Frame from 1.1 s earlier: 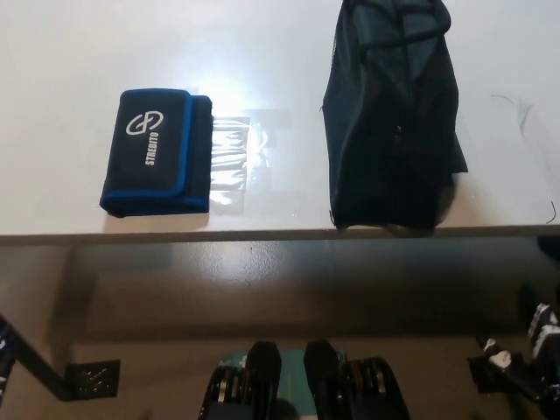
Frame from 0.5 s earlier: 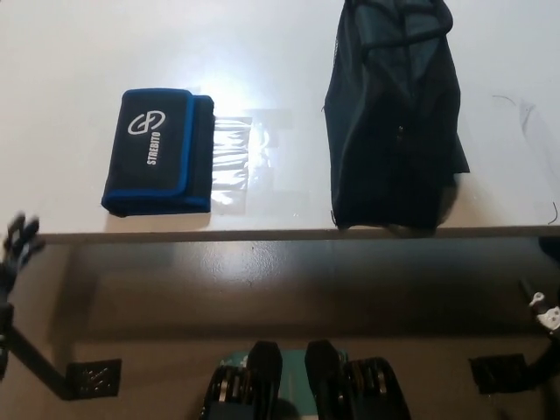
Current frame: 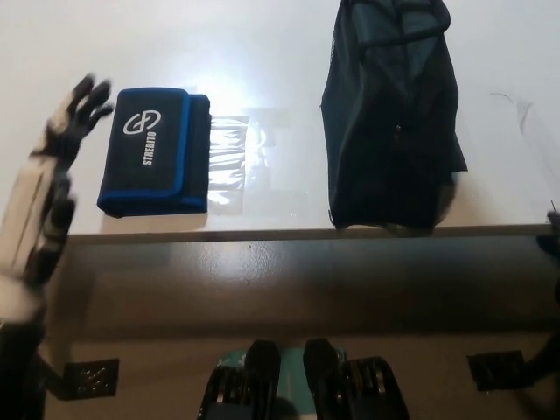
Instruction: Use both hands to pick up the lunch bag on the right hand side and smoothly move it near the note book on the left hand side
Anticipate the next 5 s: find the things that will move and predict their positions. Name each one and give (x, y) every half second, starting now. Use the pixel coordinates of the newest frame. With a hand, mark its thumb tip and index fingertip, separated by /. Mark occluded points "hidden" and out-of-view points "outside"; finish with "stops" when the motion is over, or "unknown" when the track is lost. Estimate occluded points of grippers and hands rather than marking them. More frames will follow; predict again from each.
dark lunch bag: (392, 112) (392, 112) (392, 112) (395, 111) (388, 108) (356, 104) (311, 98) (272, 93) (256, 98) (252, 110) (251, 113)
left robot hand: (91, 77)/(108, 83) (185, 0)/(208, 0) (261, 10)/(279, 11) (329, 38)/(331, 41) (355, 54)/(349, 57) (323, 47)/(321, 48) (276, 31)/(280, 29) (229, 13)/(237, 11) (202, 21)/(212, 19) (196, 54)/(202, 58) (153, 73)/(156, 70)
right robot hand: (551, 213)/(558, 206) (547, 127)/(558, 114) (532, 74)/(556, 56) (505, 49)/(527, 33) (455, 42)/(470, 32) (407, 40)/(418, 28) (357, 31)/(367, 18) (315, 29)/(324, 9) (297, 47)/(312, 16) (297, 81)/(322, 35) (326, 89)/(364, 38)

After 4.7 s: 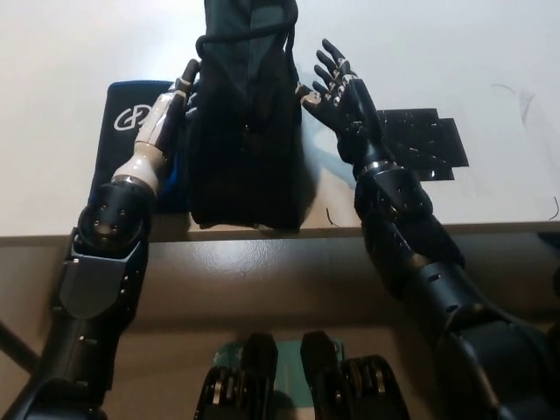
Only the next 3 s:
left robot hand: (193, 61)/(200, 66) (127, 81)/(127, 73) (55, 174)/(49, 162) (13, 257)/(6, 248) outside outside outside
right robot hand: (298, 86)/(325, 40) (345, 92)/(390, 36) (409, 148)/(469, 84) (460, 239)/(526, 175) (472, 296)/(538, 235) (468, 294)/(531, 232) (469, 292)/(533, 231)

